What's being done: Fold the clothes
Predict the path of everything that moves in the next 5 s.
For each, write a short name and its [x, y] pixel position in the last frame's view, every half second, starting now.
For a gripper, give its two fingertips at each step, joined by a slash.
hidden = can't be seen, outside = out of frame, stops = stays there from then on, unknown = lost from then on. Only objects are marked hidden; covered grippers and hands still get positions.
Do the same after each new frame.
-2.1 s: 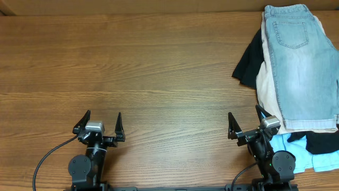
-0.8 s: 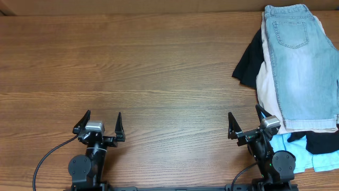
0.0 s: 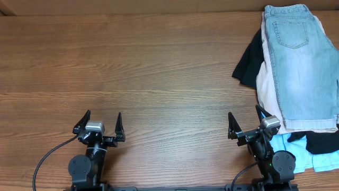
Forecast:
light blue denim shorts: [304, 72] [304, 72] [304, 72] [304, 72] [304, 72] [304, 72] [304, 72] [304, 72] [304, 72] [304, 72] [292, 73]
robot's left gripper: [91, 110]/[120, 113] [91, 110]/[120, 113] [89, 111]/[118, 112] [90, 111]/[118, 112] [86, 103]/[117, 106] [90, 73]/[119, 77] [100, 69]/[125, 71] [105, 75]/[127, 75] [105, 75]/[127, 76] [105, 75]/[127, 75] [101, 62]/[124, 63]
robot's right gripper: [227, 115]/[254, 107] [227, 114]/[254, 106] [227, 115]/[253, 107] [226, 115]/[252, 107] [237, 105]/[267, 99] [238, 70]/[271, 66] [230, 49]/[260, 47] [278, 48]/[305, 55] [273, 63]/[286, 67] [278, 69]/[278, 69] [280, 63]/[280, 63]

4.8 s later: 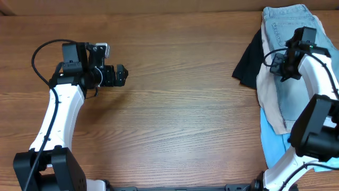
light blue denim shorts: [304, 72] [280, 73] [220, 86] [207, 89] [207, 89] [207, 89] [206, 89] [206, 89] [205, 87] [198, 82] [181, 76]
robot's left gripper: [105, 71]/[127, 72] [92, 59]/[115, 59] [76, 62]/[100, 59] [88, 65]/[112, 64] [137, 68]/[157, 77] [140, 71]/[157, 76] [136, 63]/[156, 67] [146, 62]/[163, 69] [153, 69]/[169, 79] [143, 56]/[161, 63] [110, 45]/[133, 46]
robot's right gripper: [279, 71]/[279, 71] [239, 60]/[239, 60] [130, 114]/[140, 107] [174, 78]/[191, 77] [218, 69]/[235, 72] [219, 69]/[236, 72] [219, 68]/[235, 71] [218, 67]/[235, 70] [218, 66]/[234, 68] [217, 66]/[233, 68] [176, 80]/[191, 79]

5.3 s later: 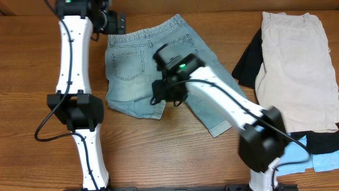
light blue denim shorts: [172, 73] [172, 73] [172, 73] [177, 76] [179, 82] [179, 90] [179, 90] [179, 90] [179, 90] [180, 96] [181, 101]
robot's left gripper: [99, 28]/[124, 27] [84, 29]/[109, 25] [83, 29]/[108, 26] [83, 30]/[108, 27] [83, 30]/[108, 27] [83, 30]/[108, 26] [83, 31]/[109, 27] [82, 31]/[108, 28] [81, 31]/[107, 28] [81, 29]/[107, 27] [93, 32]/[117, 33]
robot's right gripper: [155, 101]/[170, 99] [151, 114]/[163, 114] [158, 116]/[160, 116] [176, 121]/[176, 121] [180, 152]/[180, 152] [180, 140]/[193, 140] [190, 114]/[210, 116] [193, 126]/[208, 127] [198, 125]/[198, 125] [219, 148]/[219, 148] [212, 151]/[231, 159]

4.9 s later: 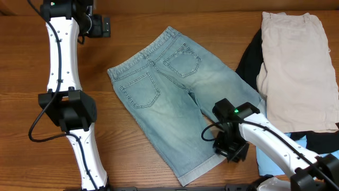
light blue denim shorts: [181, 101] [181, 101] [181, 101] [180, 101] [159, 98] [134, 92] stops
robot's left gripper: [86, 32]/[111, 32] [146, 32]/[164, 46] [158, 55]/[172, 72] [153, 63]/[169, 77] [121, 67]/[143, 71] [94, 79]/[114, 72] [84, 67]/[106, 59] [67, 48]/[98, 40] [72, 97]/[99, 84] [68, 130]/[82, 107] [60, 128]/[69, 105]
robot's right gripper: [220, 158]/[228, 162] [217, 116]/[238, 126] [223, 111]/[244, 120] [222, 110]/[244, 119] [220, 108]/[242, 117] [215, 98]/[235, 106] [223, 88]/[241, 95] [214, 109]/[234, 116] [203, 114]/[229, 123] [198, 118]/[223, 126] [186, 125]/[209, 131]

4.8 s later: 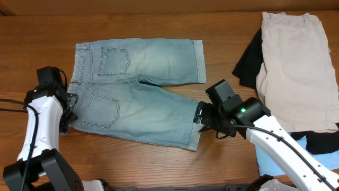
light blue denim shorts: [133, 92] [133, 92] [133, 93] [133, 93] [133, 93] [133, 93] [135, 90] [137, 87] [138, 85] [134, 85] [132, 85]
robot's left gripper: [61, 129]/[69, 106] [62, 129]/[71, 108] [68, 124]/[74, 113] [71, 119]/[71, 118] [71, 119]/[71, 118] [71, 119]/[71, 119] [69, 114]/[70, 114] [52, 97]/[52, 97] [59, 101]/[59, 101] [63, 95]/[64, 94] [51, 84]/[69, 66]
robot's right gripper: [195, 119]/[219, 127] [184, 138]/[207, 142] [183, 144]/[206, 146] [181, 149]/[201, 149] [185, 151]/[198, 151] [191, 149]/[191, 149] [206, 103]/[206, 103] [217, 103]/[217, 103] [209, 83]/[209, 83] [193, 60]/[193, 60] [181, 49]/[203, 50]

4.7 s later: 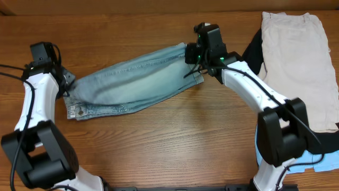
light blue denim shorts: [133, 85] [131, 85] [129, 84] [131, 85] [132, 85] [142, 88] [153, 91] [155, 91] [156, 90] stops
robot's left gripper: [56, 89]/[66, 78] [51, 87]/[71, 69] [57, 87]/[78, 70] [58, 87]/[79, 71] [69, 83]/[92, 69] [87, 79]/[110, 68] [90, 80]/[115, 72] [89, 75]/[114, 69] [89, 75]/[114, 68] [91, 89]/[115, 82] [75, 92]/[98, 83]
robot's right gripper: [184, 47]/[193, 47] [190, 61]/[212, 63] [197, 72]/[210, 74] [198, 76]/[202, 77] [203, 83]/[205, 83] [222, 96]/[223, 96] [222, 84]/[230, 86] [208, 75]/[211, 76] [205, 68]/[208, 69] [205, 66]/[217, 69] [206, 67]/[221, 69]

